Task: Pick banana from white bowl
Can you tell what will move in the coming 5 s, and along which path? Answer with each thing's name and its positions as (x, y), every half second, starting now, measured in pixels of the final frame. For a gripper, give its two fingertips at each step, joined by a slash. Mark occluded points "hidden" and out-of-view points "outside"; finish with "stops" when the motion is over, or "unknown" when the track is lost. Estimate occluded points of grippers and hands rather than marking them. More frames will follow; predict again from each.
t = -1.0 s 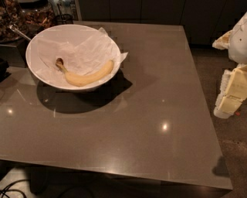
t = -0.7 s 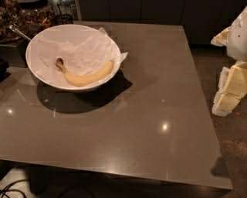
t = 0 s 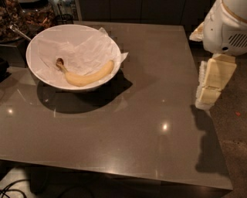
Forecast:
robot gripper: (202, 106)/(192, 38) (191, 107)/(177, 37) (174, 100)/(163, 34) (151, 90)/(142, 29) (133, 82)/(125, 25) (123, 77)/(118, 22) (106, 68)/(105, 20) (96, 68)/(96, 24) (86, 69)/(87, 29) (86, 74)/(86, 35) (86, 76)/(86, 40)

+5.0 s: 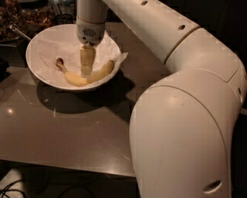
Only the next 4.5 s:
yellow banana: (86, 75) (86, 75) (86, 75) (86, 75) (87, 75) (87, 73) (87, 71) (85, 67) (83, 64) (85, 69)
robot gripper: (86, 76)/(86, 40) (88, 79)/(89, 44) (90, 82)/(91, 48) (92, 83)/(93, 61) (93, 84)/(93, 71) (94, 83)/(94, 72) (95, 81)/(95, 70) (95, 80)/(96, 67) (96, 80)/(96, 65) (98, 87)/(99, 70)

